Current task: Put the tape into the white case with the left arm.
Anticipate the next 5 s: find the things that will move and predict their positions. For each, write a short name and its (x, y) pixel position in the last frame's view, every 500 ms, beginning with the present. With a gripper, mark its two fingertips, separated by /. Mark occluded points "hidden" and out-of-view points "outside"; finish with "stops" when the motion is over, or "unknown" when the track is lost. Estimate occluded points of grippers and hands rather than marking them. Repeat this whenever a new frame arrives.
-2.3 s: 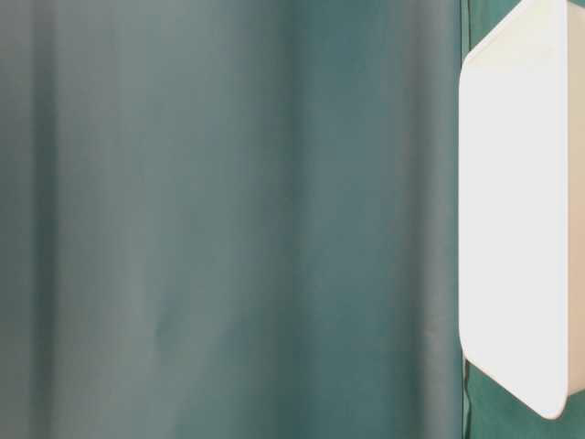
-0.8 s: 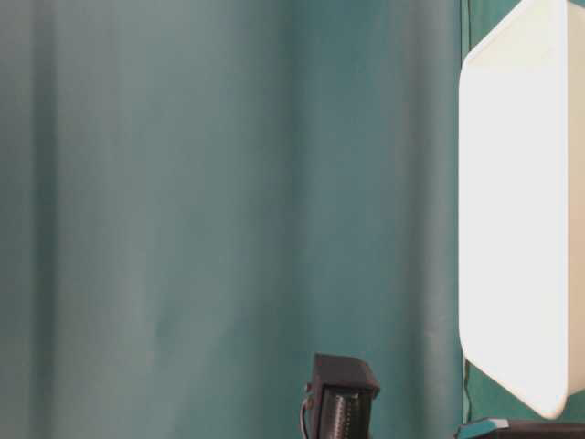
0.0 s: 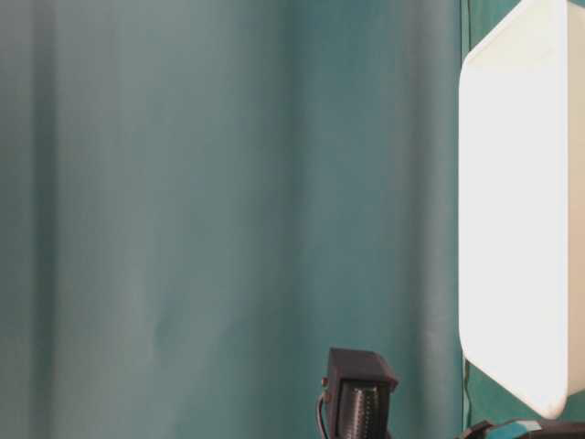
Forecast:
blue tape roll: hidden hidden hidden (496, 387) (476, 348) (460, 314) (481, 306) (503, 298) (512, 294) stops
robot's left gripper: outside outside outside (502, 388)/(516, 400) (469, 321)/(481, 324) (465, 304)/(475, 305) (468, 299)/(479, 298) (460, 303)/(500, 300) (418, 323)/(455, 327) (360, 410)/(388, 434) outside

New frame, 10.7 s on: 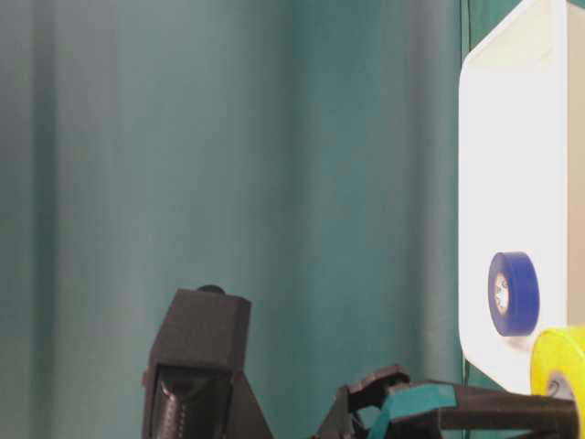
yellow tape roll: (570, 393) (517, 346) (482, 315) (486, 300) (512, 298) (542, 299) stops
robot's left gripper: outside (524, 344)/(543, 362) (470, 302)/(484, 308) (493, 291)/(506, 295) (486, 290)/(518, 299) (479, 295)/(525, 311) (422, 368)/(462, 405) outside outside outside outside

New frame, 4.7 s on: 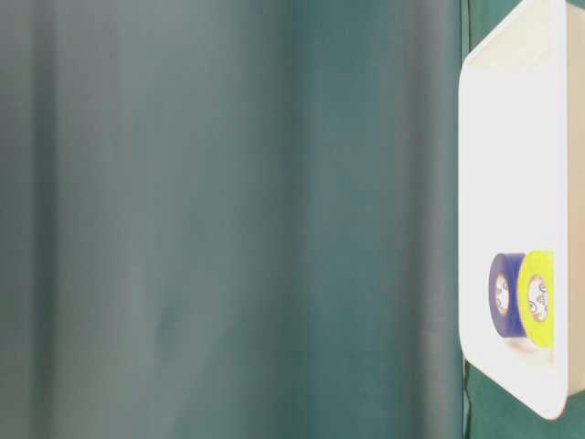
robot's left gripper: outside outside outside outside (542, 418)/outside outside outside outside outside outside outside

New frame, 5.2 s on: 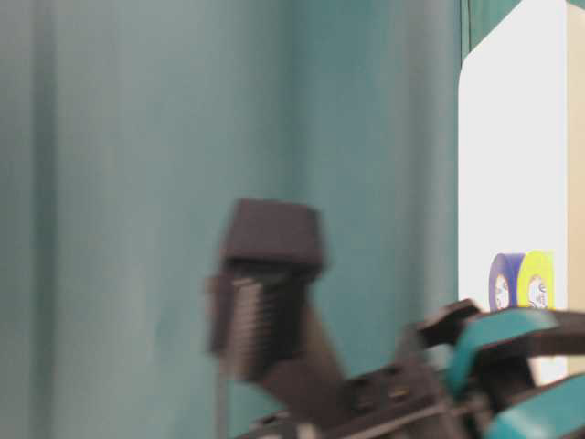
black tape roll: hidden hidden (485, 251) (483, 214) (491, 195) (547, 176) stops
robot's left gripper: outside outside (478, 246)/(489, 246) (457, 204)/(468, 203) (466, 188)/(477, 185) (451, 188)/(493, 179) (446, 220)/(489, 217) (417, 307)/(460, 326) (415, 377)/(462, 420) outside outside

